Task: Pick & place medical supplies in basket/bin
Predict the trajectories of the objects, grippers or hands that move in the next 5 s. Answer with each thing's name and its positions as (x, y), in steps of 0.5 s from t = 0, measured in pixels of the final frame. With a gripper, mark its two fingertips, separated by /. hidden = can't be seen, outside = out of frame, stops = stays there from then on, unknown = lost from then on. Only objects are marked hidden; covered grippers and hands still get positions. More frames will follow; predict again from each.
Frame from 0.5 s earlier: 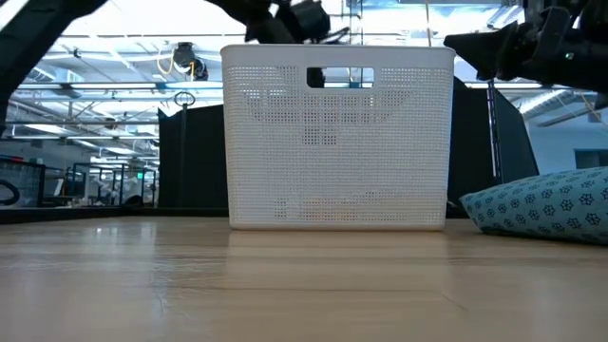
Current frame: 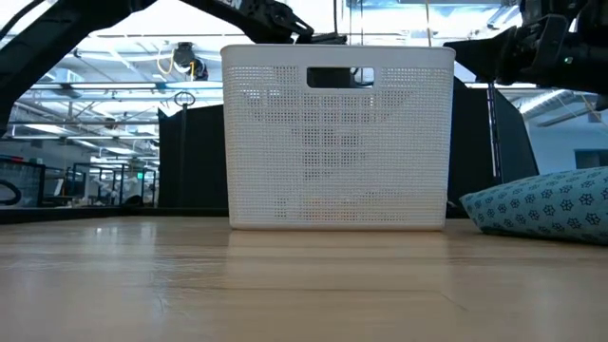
robot's left gripper: (337, 135)/(335, 134) (345, 155)/(340, 156) (341, 176)/(333, 178) (342, 147)/(318, 156) (265, 10)/(261, 6) (191, 9)/(191, 9) (191, 25)/(191, 25) (182, 66)/(182, 66) (180, 79)/(180, 79) (183, 69)/(183, 69) (169, 58)/(169, 58)
robot's right gripper: (444, 46)/(444, 46) (443, 50)/(443, 50) (443, 50)/(443, 50) (444, 47)/(444, 47) (444, 46)/(444, 46) (445, 41)/(445, 41) (445, 42)/(445, 42) (441, 52)/(441, 52) (441, 61)/(441, 61) (446, 49)/(446, 49) (469, 47)/(469, 47)

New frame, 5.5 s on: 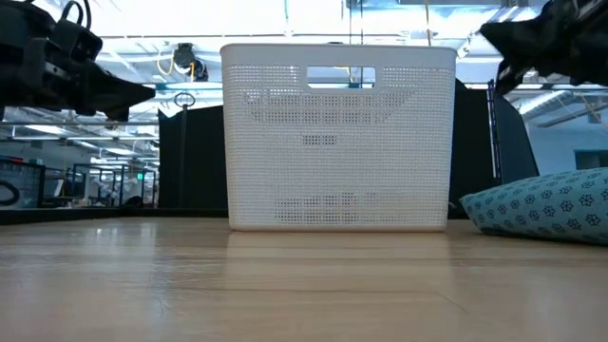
robot's right gripper: (478, 35)/(478, 35) (477, 48)/(477, 48) (482, 45)/(482, 45) stops

